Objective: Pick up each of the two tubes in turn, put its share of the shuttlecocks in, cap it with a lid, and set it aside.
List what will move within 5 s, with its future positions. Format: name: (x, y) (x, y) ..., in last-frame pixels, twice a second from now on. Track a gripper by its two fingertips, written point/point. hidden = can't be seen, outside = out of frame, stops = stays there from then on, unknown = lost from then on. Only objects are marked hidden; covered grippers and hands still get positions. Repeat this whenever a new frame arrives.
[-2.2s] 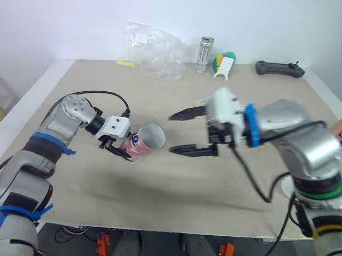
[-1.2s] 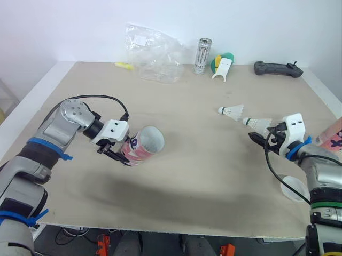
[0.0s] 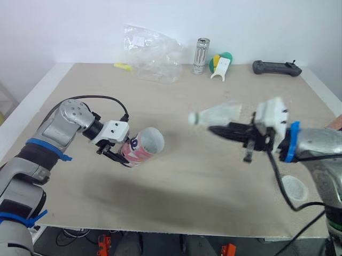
white shuttlecock: (209, 116) (165, 135) (159, 138) (153, 141) (150, 142) (150, 142) (150, 143) hidden hidden hidden hidden
white shuttlecock: (233, 112) (233, 112) (233, 112) (233, 112) (233, 112) (234, 112) (212, 112) (183, 123) (159, 140) (153, 143) hidden
right gripper: (207, 129)/(211, 126) (169, 145)/(171, 141) (193, 136)/(202, 130) (217, 127)/(233, 118) (230, 121)/(248, 112) (229, 118)/(238, 113) (211, 120)/(214, 117) (187, 134)/(188, 123) (169, 154)/(166, 129) (159, 149)/(157, 137) (147, 145)/(146, 142)

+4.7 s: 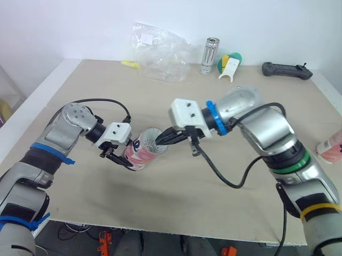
pink shuttlecock tube: (145, 149) (142, 150) (143, 149) (150, 148) (167, 149) (183, 150) (193, 150) (193, 150) (191, 150) stops
white shuttlecock: (152, 143) hidden hidden (156, 141) (171, 141) (186, 141) (195, 141) (195, 141) (193, 141) stops
round white plastic lid: hidden hidden hidden (299, 193) (299, 193) (299, 193) (298, 192) (295, 190) (212, 137) (201, 129) (194, 133)
left gripper: (134, 166)/(140, 143) (132, 166)/(138, 143) (133, 166)/(139, 143) (141, 166)/(146, 144) (161, 168)/(163, 146) (180, 169)/(180, 149) (192, 170)/(190, 151) (191, 170)/(190, 150) (189, 170)/(188, 150) (187, 170)/(186, 150) (186, 170)/(186, 150)
right gripper: (156, 144)/(155, 141) (142, 146)/(141, 143) (156, 139)/(155, 136) (186, 142)/(184, 136) (228, 161)/(226, 149) (271, 180)/(268, 162) (296, 189)/(293, 172) (291, 180)/(290, 177) (207, 125)/(207, 122) (193, 119)/(192, 116) (187, 122)/(186, 119)

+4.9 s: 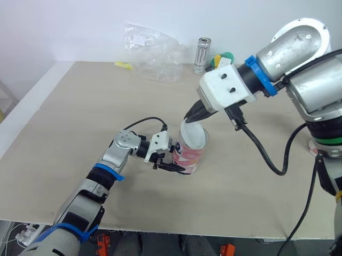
pink shuttlecock tube: (189, 150) (189, 150) (189, 150) (189, 150) (188, 150) (188, 150) (186, 151) (182, 152) (186, 154) (188, 158) (189, 157)
round white plastic lid: (193, 134) (197, 132) (195, 136) (194, 137) (191, 137) (191, 137) (189, 138) (184, 138) (188, 141) (191, 146) (192, 145)
left gripper: (186, 170)/(186, 150) (186, 170)/(185, 150) (185, 170)/(185, 151) (185, 171)/(185, 151) (184, 171)/(184, 151) (184, 171)/(184, 151) (183, 171)/(183, 151) (181, 172)/(181, 152) (180, 175)/(181, 153) (164, 179)/(167, 155) (147, 177)/(150, 147)
right gripper: (186, 123)/(184, 119) (192, 120)/(190, 117) (190, 126)/(186, 120) (188, 133)/(179, 119) (191, 118)/(185, 104) (187, 126)/(185, 123) (183, 141)/(181, 138) (185, 143)/(182, 134) (215, 150)/(210, 118) (218, 166)/(221, 137) (198, 175)/(204, 149)

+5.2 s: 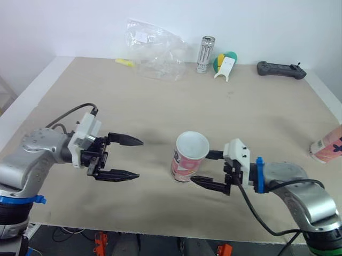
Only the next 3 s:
pink shuttlecock tube: (189, 157) (189, 156) (209, 147) (289, 118) (303, 128) (300, 127) (295, 124)
round white plastic lid: (192, 145) (192, 143) (213, 134) (305, 103) (321, 112) (319, 111) (312, 108)
left gripper: (140, 175)/(144, 143) (144, 173)/(146, 141) (157, 164)/(157, 134) (202, 137)/(193, 112) (201, 132)/(190, 110) (184, 137)/(174, 116) (146, 144)/(135, 129)
right gripper: (190, 178)/(197, 154) (183, 173)/(191, 153) (195, 160)/(207, 145) (269, 126)/(292, 119) (280, 135)/(302, 129) (263, 150)/(286, 141) (235, 168)/(250, 157)

